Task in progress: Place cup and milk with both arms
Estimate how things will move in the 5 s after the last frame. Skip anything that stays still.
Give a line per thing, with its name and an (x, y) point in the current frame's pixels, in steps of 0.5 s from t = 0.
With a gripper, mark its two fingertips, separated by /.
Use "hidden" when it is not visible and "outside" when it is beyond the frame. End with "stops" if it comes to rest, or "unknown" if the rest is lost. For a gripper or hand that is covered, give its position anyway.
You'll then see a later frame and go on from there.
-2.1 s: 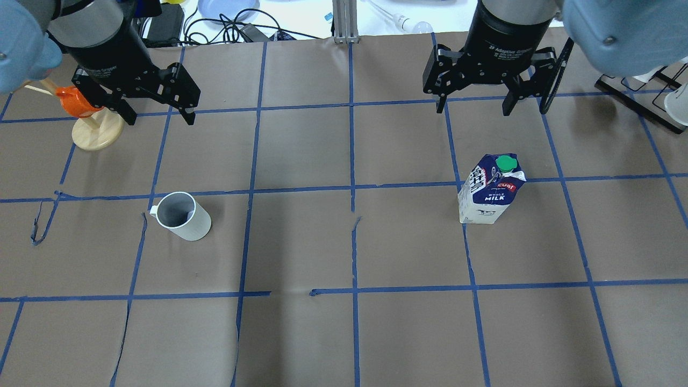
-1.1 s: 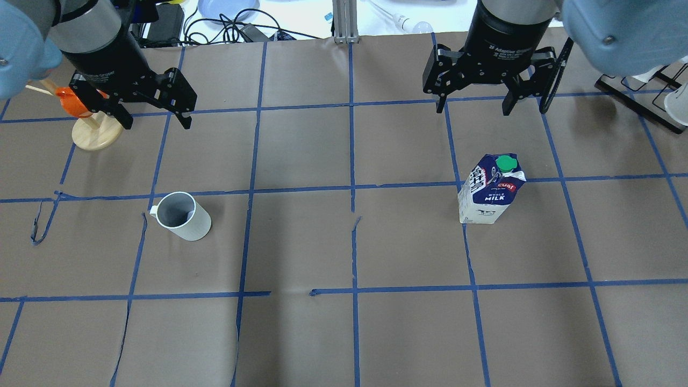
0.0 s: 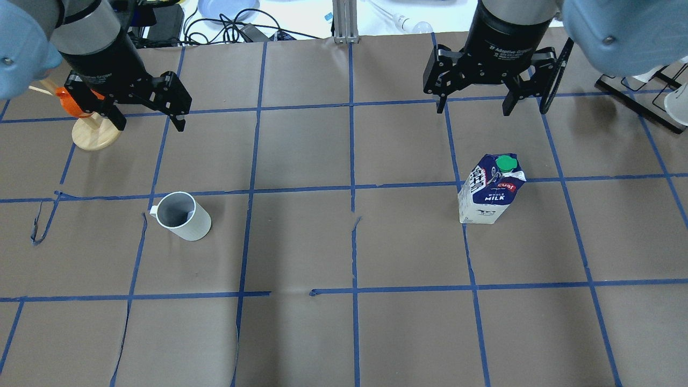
white mug: (183, 216) (183, 216) (183, 216) (183, 216) (183, 216) (183, 216) (183, 216) (183, 216) (183, 214) (183, 210) (185, 189)
robot's left gripper: (126, 127)/(180, 127) (128, 127)/(182, 126) (127, 127)/(181, 123) (117, 132)/(171, 124) (101, 150)/(154, 136) (103, 193)/(150, 177) (131, 224)/(173, 206) (138, 225)/(178, 206) (146, 229)/(182, 212) (163, 224)/(173, 219) (163, 206)/(165, 204)
robot's right gripper: (442, 107)/(503, 110) (442, 107)/(502, 110) (442, 107)/(503, 110) (442, 107)/(503, 110) (442, 108)/(503, 111) (442, 109)/(502, 112) (447, 112)/(506, 115) (463, 119)/(521, 123) (475, 142)/(527, 145) (475, 157)/(523, 159) (479, 158)/(528, 159)

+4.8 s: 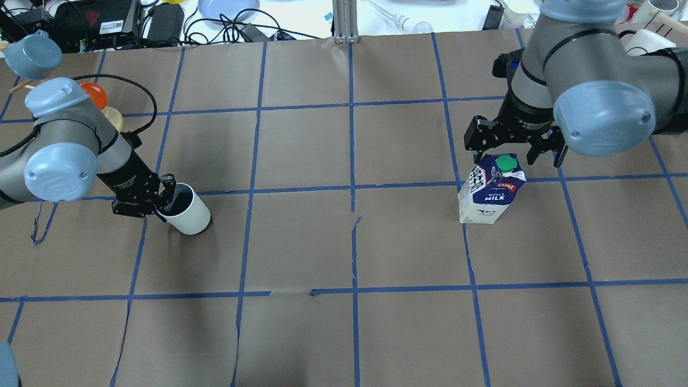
white mug: (183, 209) (187, 167) (216, 144) (287, 139) (326, 144) (341, 152) stops
blue and white milk carton: (490, 189) (490, 189) (490, 189) (490, 189) (490, 189) (490, 189) (490, 189) (490, 189) (490, 189) (489, 181) (454, 163)
robot's left gripper: (166, 219)/(168, 218) (163, 179)/(165, 178) (209, 148)/(211, 148) (274, 147)/(276, 147) (312, 153)/(314, 152) (330, 161)/(332, 160) (317, 153)/(339, 139) (267, 122)/(303, 103) (205, 105)/(246, 91) (163, 99)/(209, 85) (141, 107)/(187, 91)
robot's right gripper: (478, 158)/(527, 159) (480, 157)/(529, 159) (481, 157)/(530, 159) (479, 125)/(533, 127) (458, 113)/(517, 115) (454, 115)/(513, 117) (460, 120)/(518, 121) (477, 157)/(528, 157) (478, 177)/(522, 178) (488, 171)/(509, 171) (462, 135)/(480, 136)

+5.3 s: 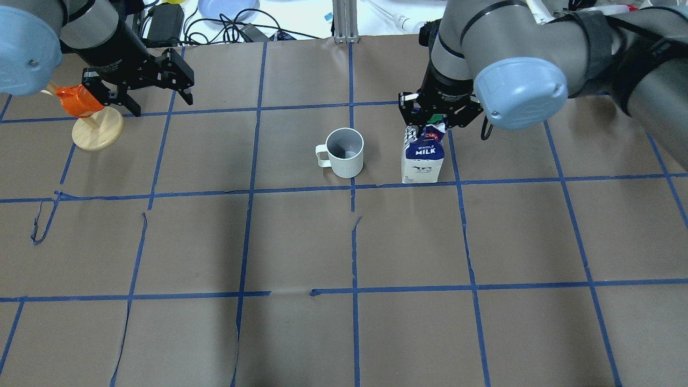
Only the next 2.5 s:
blue and white milk carton: (424, 149) (411, 147) (399, 144) (387, 141) stops
robot's left gripper: (141, 113)/(189, 102) (147, 119)/(196, 113) (148, 125)/(197, 118) (151, 121)/(201, 116) (144, 118)/(196, 112) (144, 119)/(196, 114)
robot's right gripper: (419, 132)/(436, 133) (388, 129)/(404, 130) (384, 125)/(400, 127) (382, 112)/(426, 115) (408, 100)/(463, 102) (439, 101)/(499, 99)

